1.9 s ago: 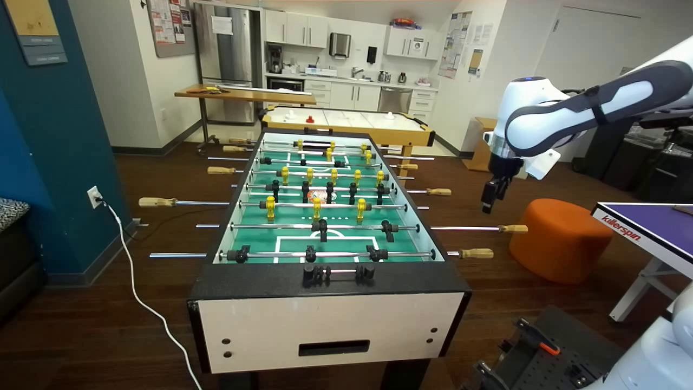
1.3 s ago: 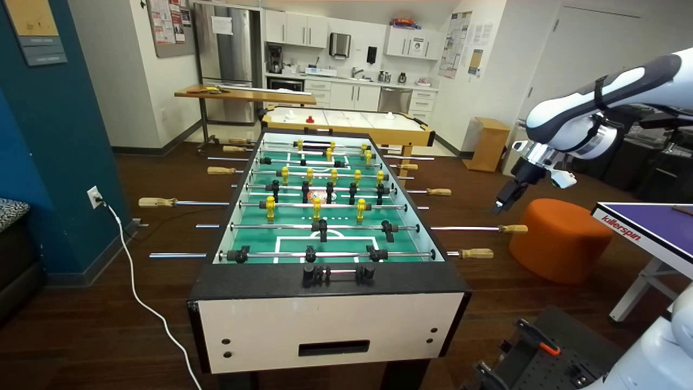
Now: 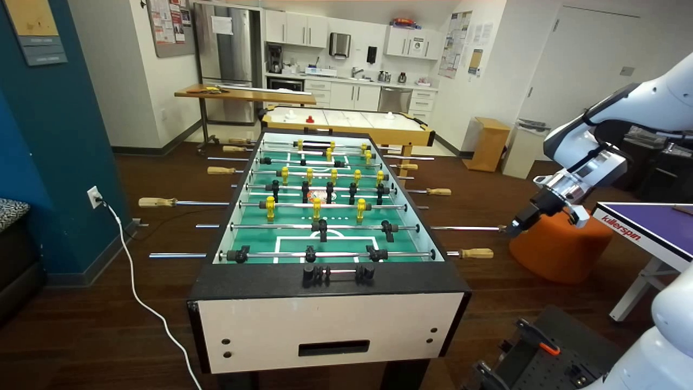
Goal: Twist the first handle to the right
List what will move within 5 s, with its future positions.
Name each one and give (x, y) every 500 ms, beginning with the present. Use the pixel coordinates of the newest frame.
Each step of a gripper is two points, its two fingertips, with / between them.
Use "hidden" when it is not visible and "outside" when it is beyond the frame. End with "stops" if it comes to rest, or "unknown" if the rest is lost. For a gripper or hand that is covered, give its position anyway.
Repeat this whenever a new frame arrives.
gripper: (511, 236)/(508, 232) (517, 245)/(514, 235) (511, 258)/(512, 250) (509, 258)/(510, 251) (502, 261)/(504, 254) (491, 267)/(498, 260) (489, 268)/(498, 260) (489, 268)/(498, 261) (486, 265)/(494, 257) (479, 262)/(487, 253) (473, 260)/(481, 250)

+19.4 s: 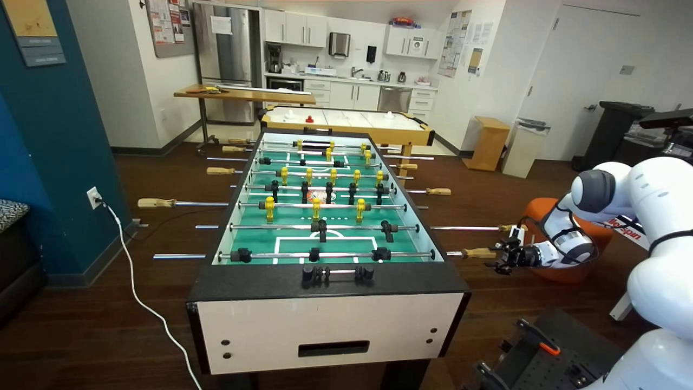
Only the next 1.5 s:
gripper: (490, 250)/(486, 264) (501, 248)/(498, 270) (514, 244)/(514, 267) (515, 234)/(516, 258)

